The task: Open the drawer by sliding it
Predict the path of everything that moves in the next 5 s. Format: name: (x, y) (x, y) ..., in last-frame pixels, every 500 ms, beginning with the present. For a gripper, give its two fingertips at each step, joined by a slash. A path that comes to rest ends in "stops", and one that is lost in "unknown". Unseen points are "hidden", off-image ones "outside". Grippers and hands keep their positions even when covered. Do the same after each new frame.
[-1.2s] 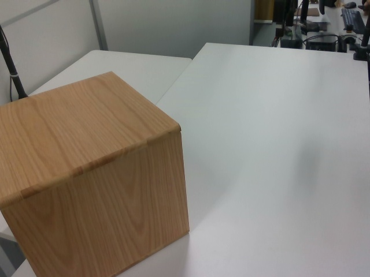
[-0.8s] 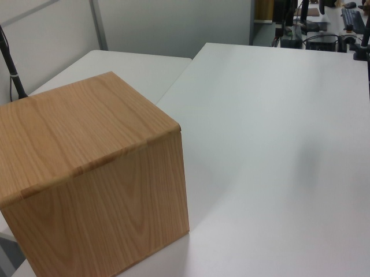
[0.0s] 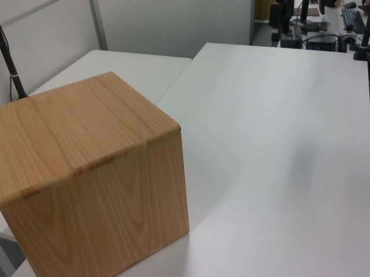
wooden drawer: hidden hidden hidden hidden hidden hidden (139, 132) (184, 112) (203, 105) stops
gripper: (285, 33)/(276, 41) (241, 61)/(225, 63) (186, 98)/(163, 87) (172, 113)/(148, 100) (159, 121)/(145, 114) (158, 119)/(145, 113) (186, 107)/(174, 101) (229, 88)/(218, 84) (245, 81)/(234, 77) (265, 64)/(250, 66) (283, 34)/(274, 43)

